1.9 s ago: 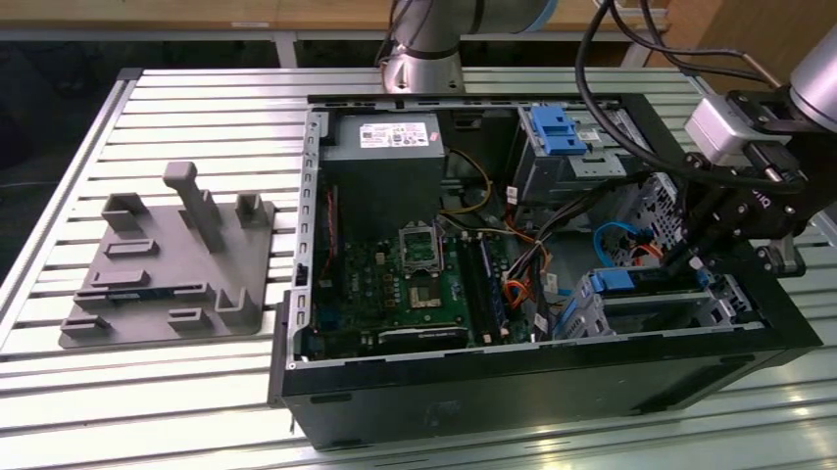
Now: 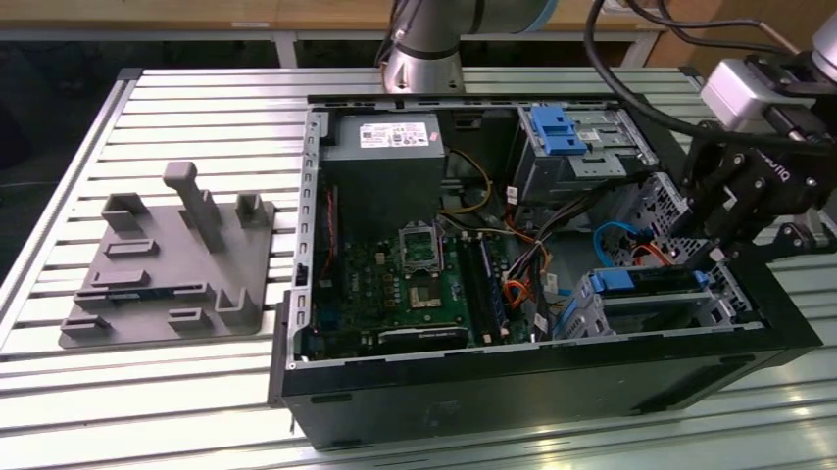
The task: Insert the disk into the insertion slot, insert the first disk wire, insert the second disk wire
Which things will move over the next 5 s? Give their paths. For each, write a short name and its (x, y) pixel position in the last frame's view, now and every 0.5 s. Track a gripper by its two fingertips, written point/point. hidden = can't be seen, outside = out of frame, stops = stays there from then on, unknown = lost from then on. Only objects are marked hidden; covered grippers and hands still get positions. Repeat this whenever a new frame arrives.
gripper: (676, 241)/(694, 269) (679, 237)/(697, 266) (679, 237)/(697, 265) (679, 237)/(697, 265) (676, 230)/(694, 258) (667, 217)/(684, 244) (653, 219)/(669, 245) (647, 222)/(664, 248) (646, 226)/(665, 253) (641, 229)/(661, 255) (637, 230)/(658, 256)

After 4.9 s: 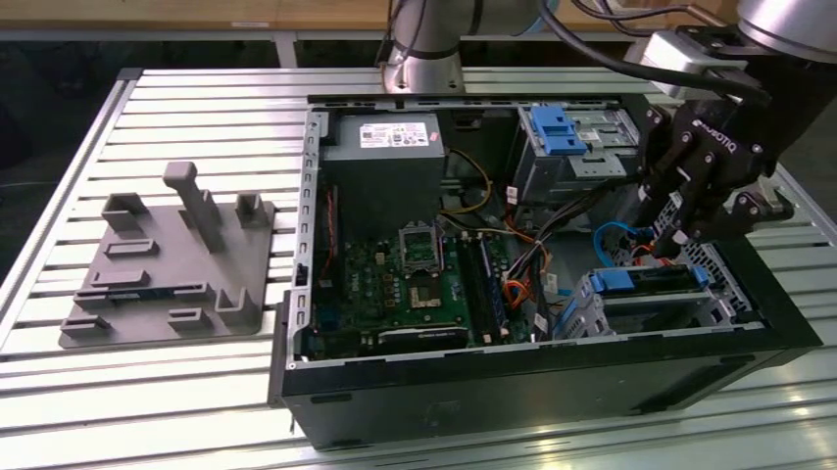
gripper: (638, 230)/(658, 256) (635, 231)/(656, 256) (637, 233)/(656, 257) (638, 236)/(654, 255) (640, 239)/(652, 252) (641, 240)/(651, 251) (641, 240)/(650, 251) (644, 243)/(648, 248) (644, 243)/(648, 248) (643, 238)/(646, 243) (640, 237)/(644, 242)

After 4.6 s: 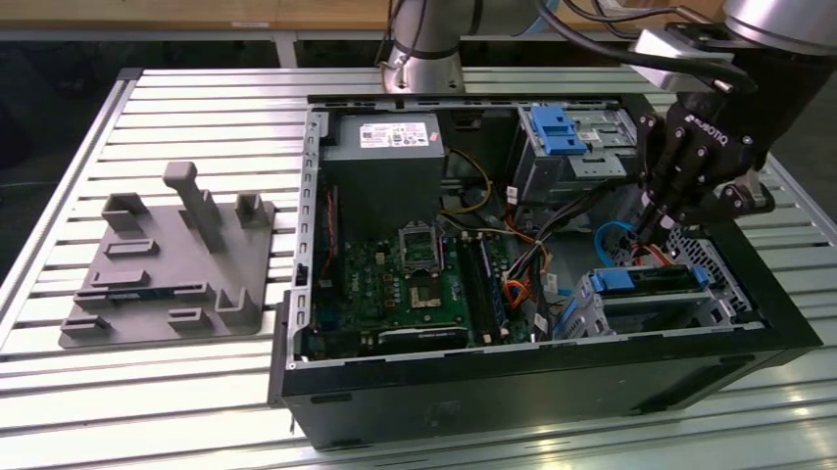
gripper: (642, 238)/(646, 242) (640, 237)/(643, 242) (637, 236)/(640, 240) (636, 233)/(638, 237) (642, 236)/(644, 241) (651, 241)/(654, 246) (656, 253)/(658, 258) stops

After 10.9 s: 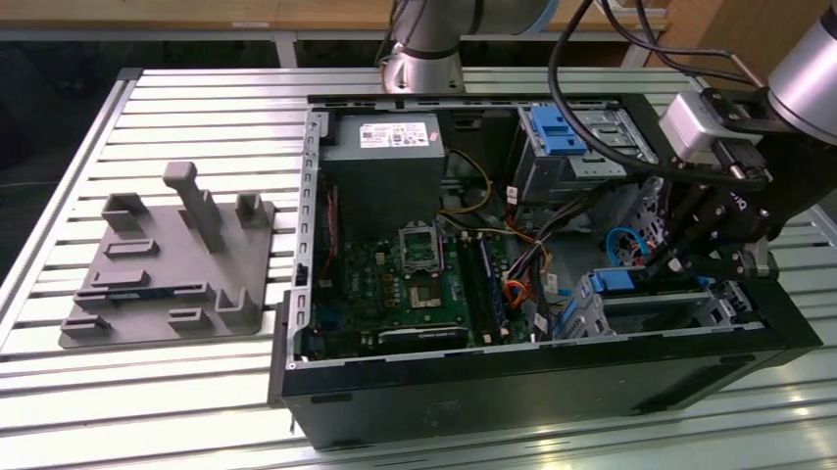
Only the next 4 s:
gripper: (653, 274)/(656, 279) (653, 274)/(655, 280) (652, 262)/(662, 286) (655, 253)/(669, 282) (662, 245)/(677, 274) (670, 232)/(686, 261) (682, 227)/(689, 240) (691, 223)/(691, 223) (691, 223)/(691, 223)

